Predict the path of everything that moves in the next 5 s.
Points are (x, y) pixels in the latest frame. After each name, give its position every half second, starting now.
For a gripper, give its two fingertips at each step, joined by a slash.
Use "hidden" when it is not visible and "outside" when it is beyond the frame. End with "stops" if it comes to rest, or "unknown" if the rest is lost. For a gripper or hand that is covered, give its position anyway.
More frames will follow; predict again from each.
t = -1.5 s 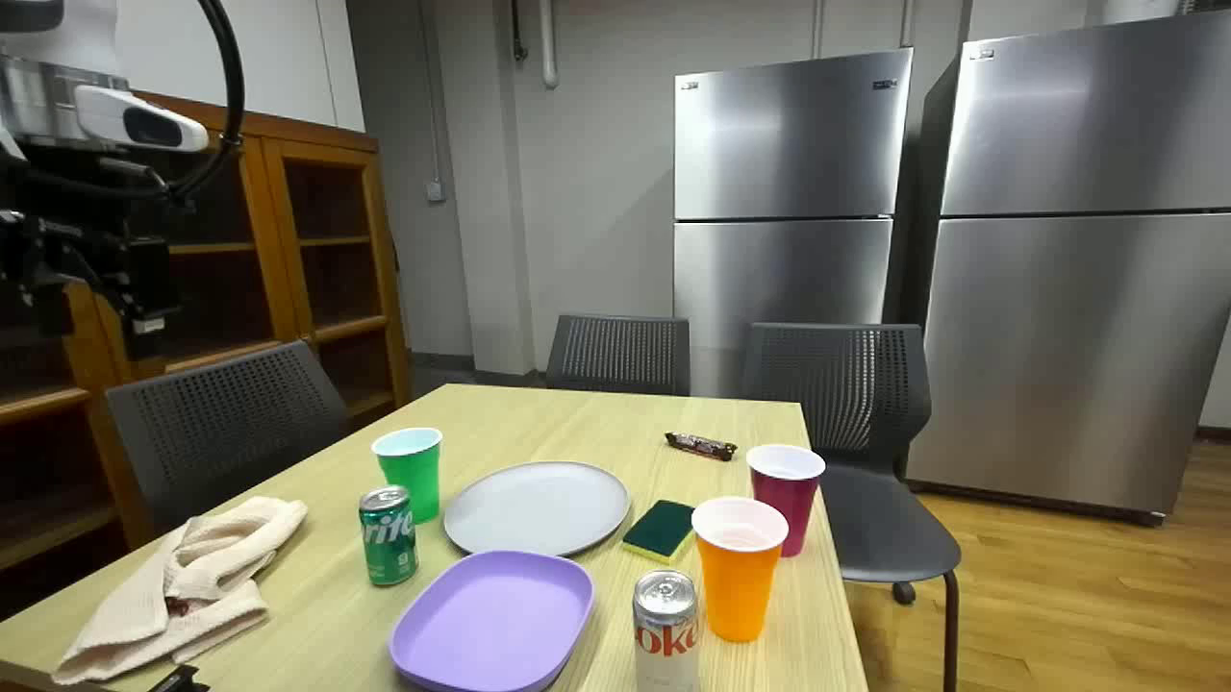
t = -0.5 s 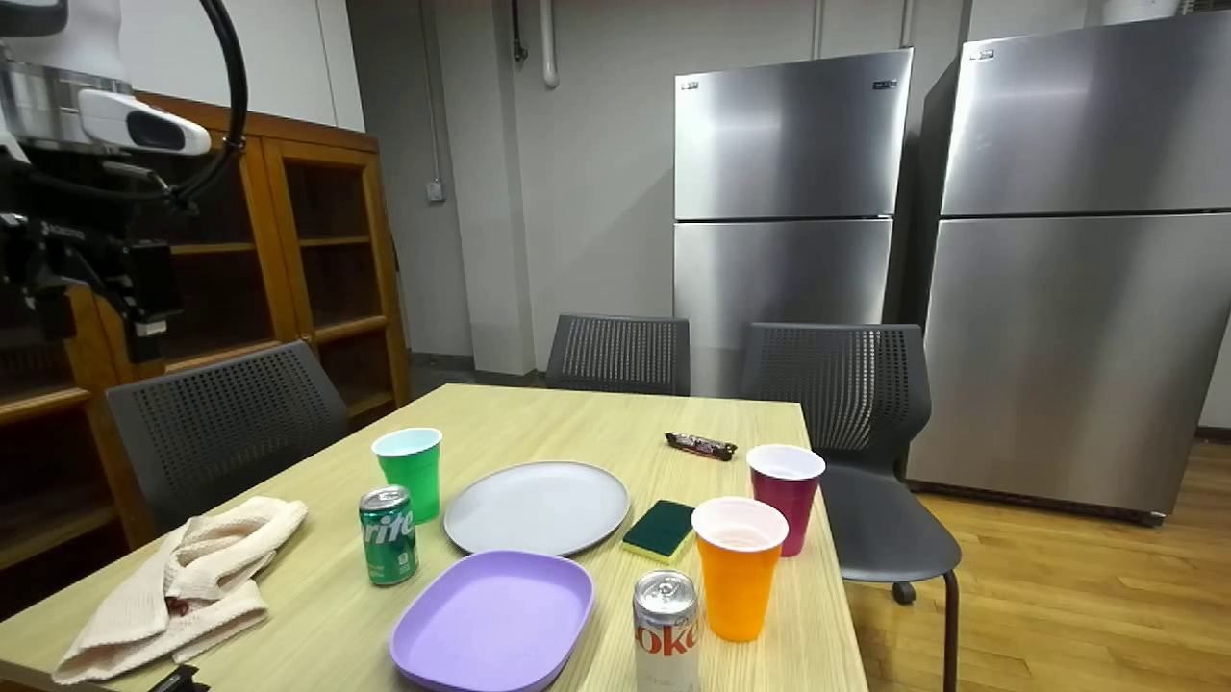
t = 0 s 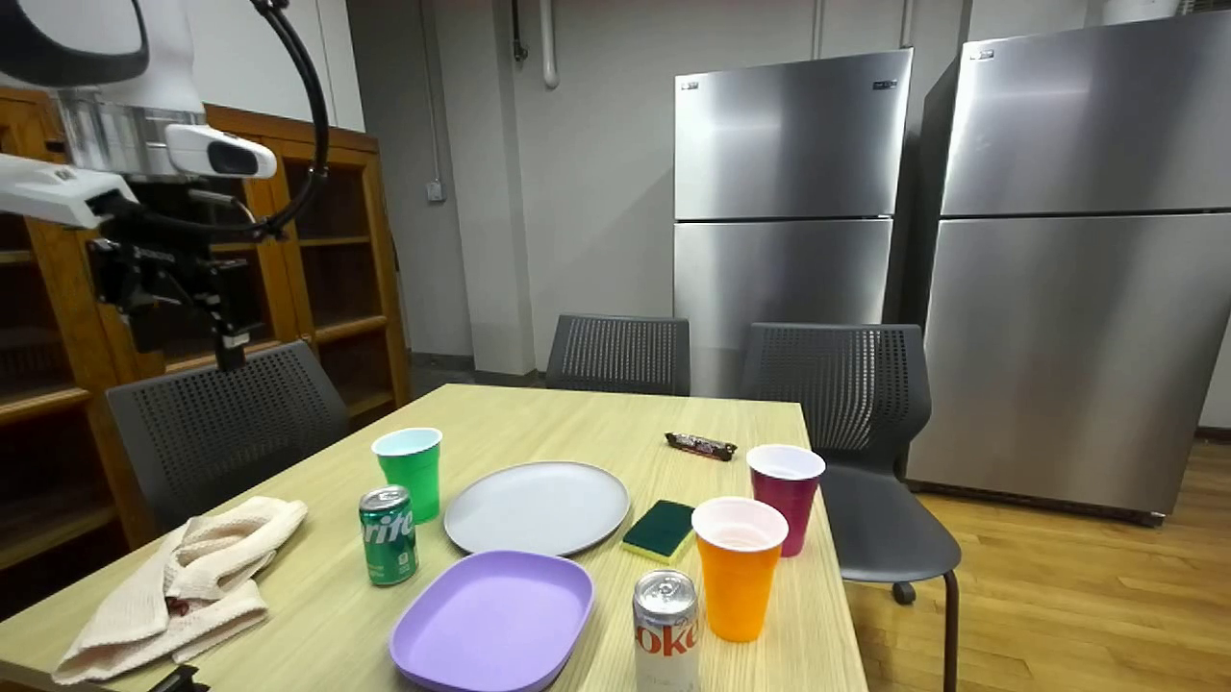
green Sprite can: (389, 536) (389, 536) (389, 536) (389, 536) (389, 536) (389, 536) (389, 536) (388, 529) (387, 520) (388, 511) (402, 512)
gripper: (237, 365)/(157, 350) (338, 401)/(269, 387) (397, 422)/(331, 411) (406, 459)/(341, 449) (419, 485)/(353, 479) (418, 501)/(352, 496) (415, 510)/(349, 505) (410, 512)/(357, 509) (409, 512)/(365, 510) (408, 489)/(364, 487) (411, 472)/(366, 469)

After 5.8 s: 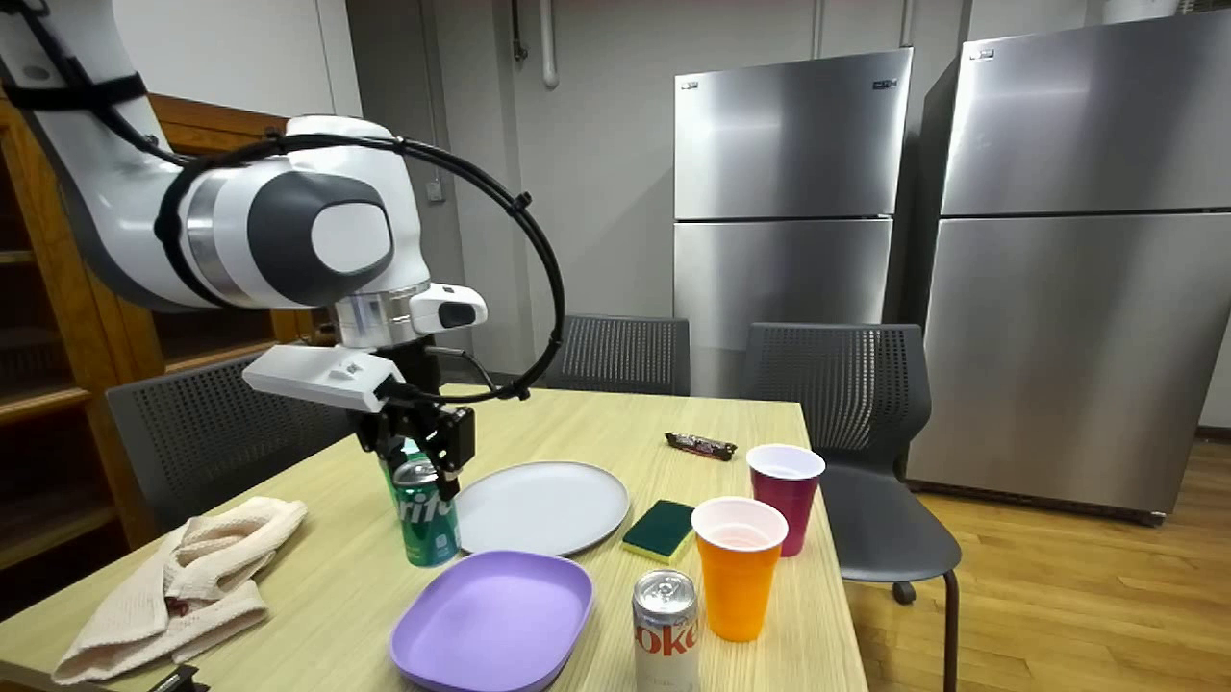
green Sprite can: (425, 513) (438, 531) (450, 550) (444, 576) (441, 589) stops
gripper: (450, 493)/(405, 485) (473, 502)/(427, 494) (475, 528)/(428, 520) (469, 553)/(422, 544) (472, 559)/(414, 549) (468, 527)/(395, 514) (465, 511)/(392, 497) (464, 512)/(392, 498) (484, 518)/(414, 500) (550, 531)/(488, 499) (621, 550)/(563, 506)

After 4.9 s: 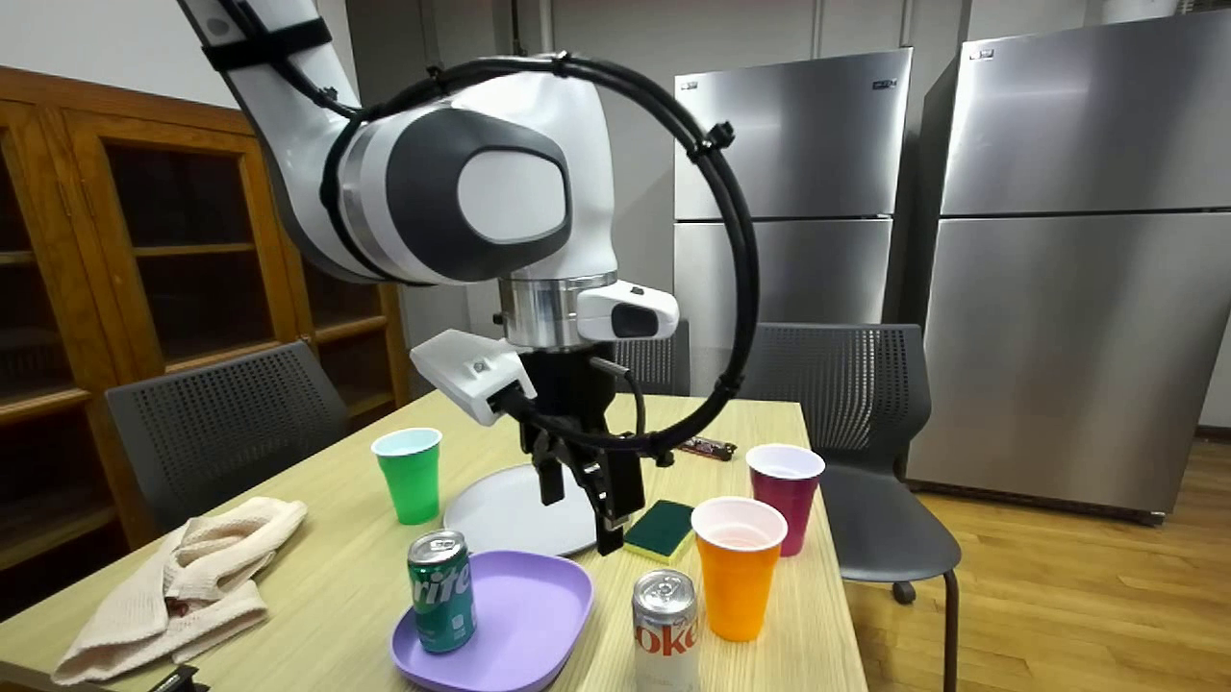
silver Diet Coke can: (665, 638) (665, 638) (665, 638) (665, 638) (665, 638) (665, 637) (657, 625) (634, 594) (594, 551) (556, 518) (528, 521)
gripper: (612, 546)/(553, 504) (665, 575)/(609, 522) (686, 618)/(632, 557) (694, 637)/(643, 576) (689, 642)/(643, 581) (683, 638)/(652, 597) (680, 630)/(650, 591) (654, 591)/(624, 558) (614, 538)/(586, 510) (576, 503)/(549, 478) (537, 511)/(514, 486)

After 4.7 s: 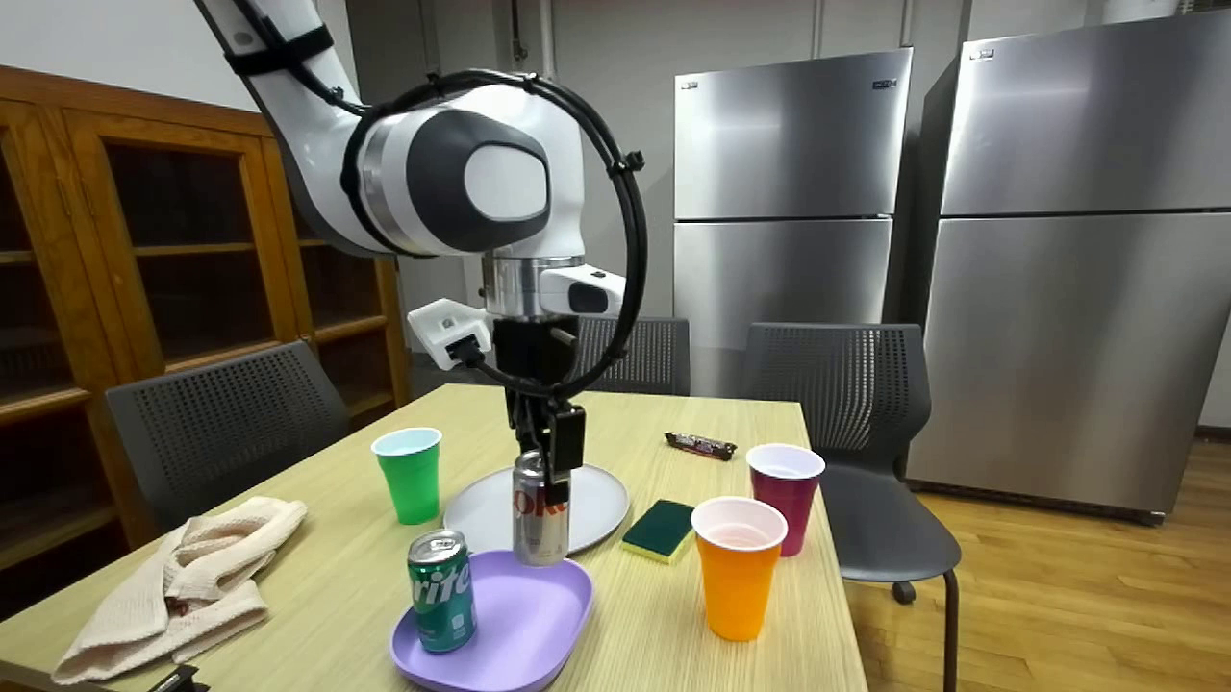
silver Diet Coke can: (541, 509) (517, 531) (521, 565) (527, 574) stops
gripper: (559, 501)/(534, 476) (531, 522)/(508, 497) (534, 566)/(512, 539) (541, 564)/(518, 539) (549, 573)/(515, 536) (568, 557)/(533, 520) (619, 504)/(574, 475) (675, 470)/(614, 450) (688, 473)/(621, 455) stops

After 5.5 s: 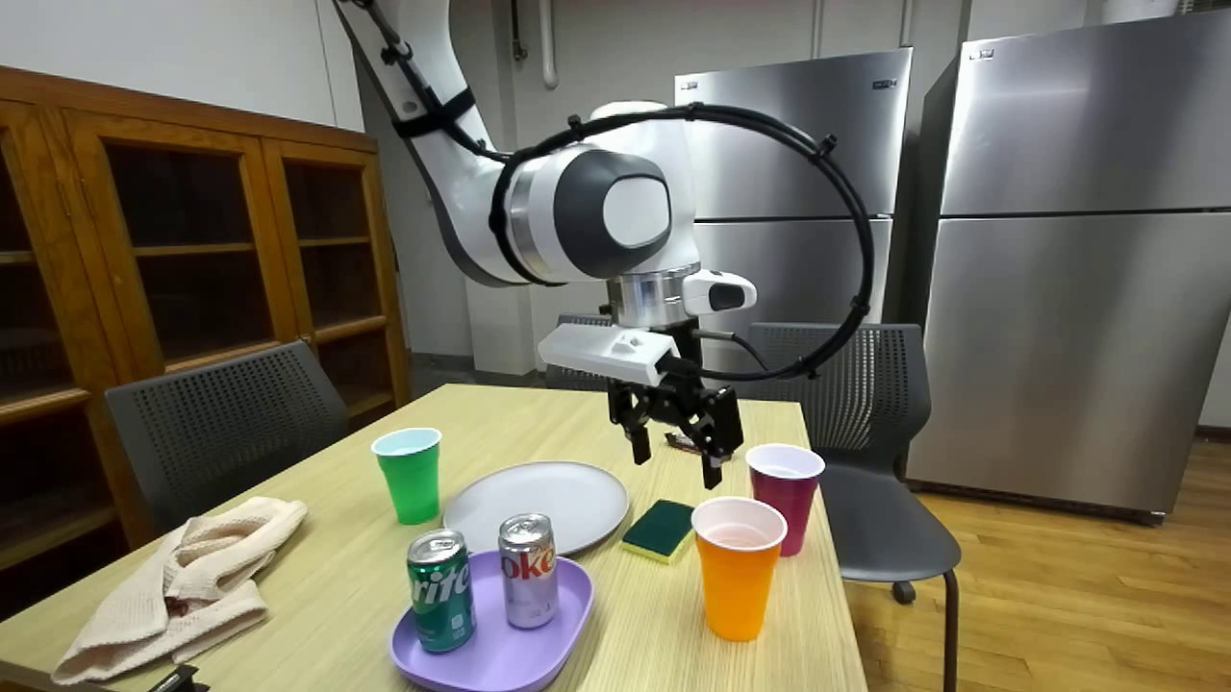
orange plastic cup: (739, 567) (739, 567) (739, 567) (739, 567) (745, 561) (742, 535) (733, 498) (723, 461) (675, 448) (619, 447) (589, 456)
gripper: (712, 484)/(644, 464) (728, 502)/(660, 480) (735, 515)/(668, 492) (734, 523)/(684, 506) (718, 519)/(708, 516) (731, 514)/(727, 513) (727, 463)/(723, 462) (702, 426)/(698, 426) (653, 416)/(650, 415) (595, 418)/(592, 418) (564, 426)/(561, 426)

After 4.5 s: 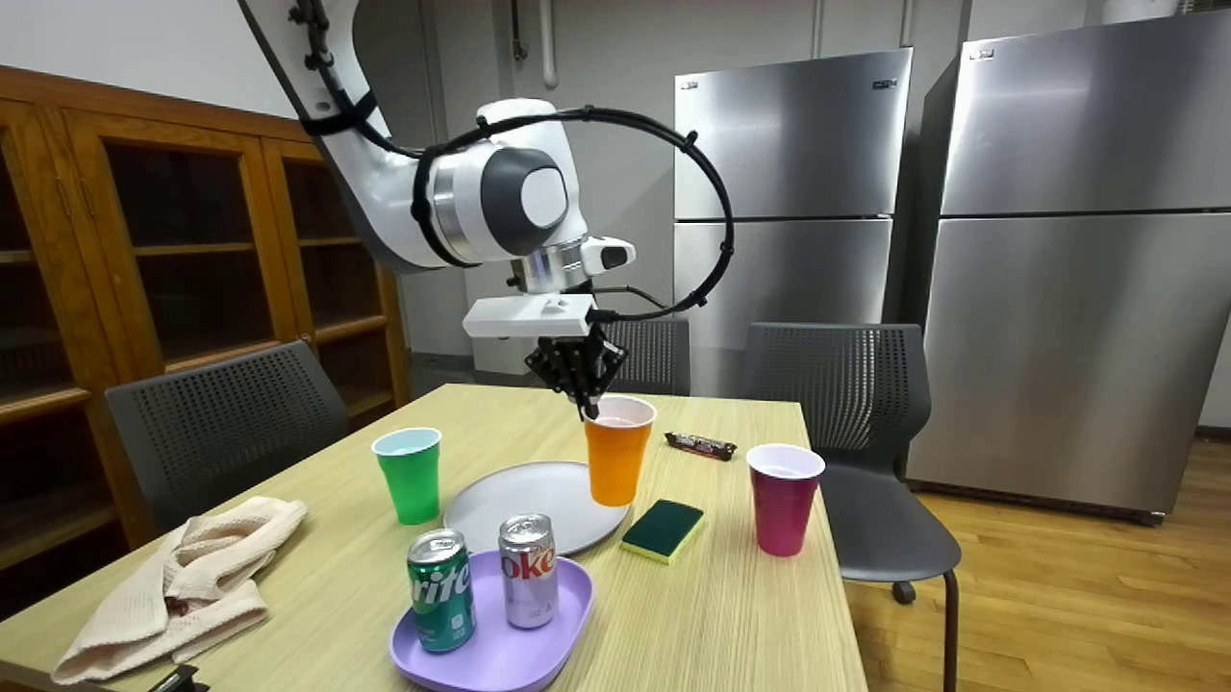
orange plastic cup: (615, 448) (588, 456) (575, 469) (571, 478) (568, 487) (560, 494) stops
gripper: (592, 418)/(588, 418) (563, 426)/(559, 426) (550, 439)/(546, 439) (545, 448)/(542, 448) (541, 458)/(538, 458) (554, 454)/(528, 456) (580, 420)/(522, 424) (634, 393)/(573, 393) (690, 395)/(628, 390) (739, 422)/(679, 409) (775, 449)/(716, 433)

